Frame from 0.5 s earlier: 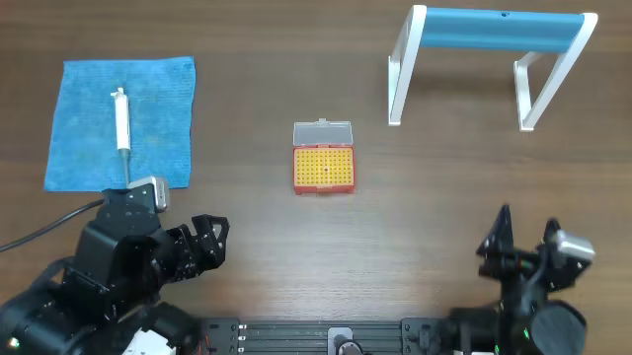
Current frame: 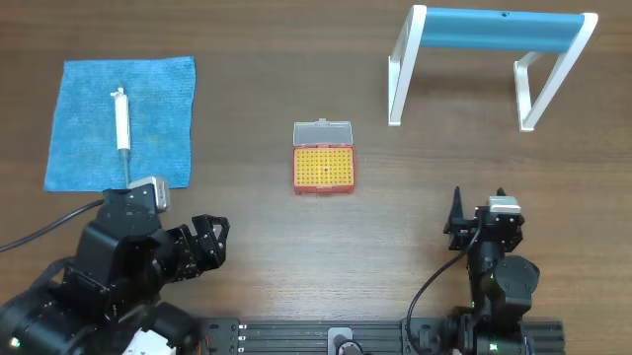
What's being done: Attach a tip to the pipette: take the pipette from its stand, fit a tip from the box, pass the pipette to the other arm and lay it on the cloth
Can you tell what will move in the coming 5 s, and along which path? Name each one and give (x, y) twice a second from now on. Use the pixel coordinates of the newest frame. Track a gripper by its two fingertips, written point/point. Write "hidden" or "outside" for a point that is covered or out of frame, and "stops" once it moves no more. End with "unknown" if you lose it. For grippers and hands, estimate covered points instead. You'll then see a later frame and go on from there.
robot's left gripper: (182, 229)/(229, 216) (182, 229)/(229, 216) (182, 229)/(229, 216) (182, 229)/(229, 216) (147, 199)/(194, 189) (126, 153)/(182, 161) (164, 171)/(207, 175) (169, 176)/(211, 178) stops
robot's right gripper: (461, 188)/(498, 189) (448, 189)/(485, 187) stops

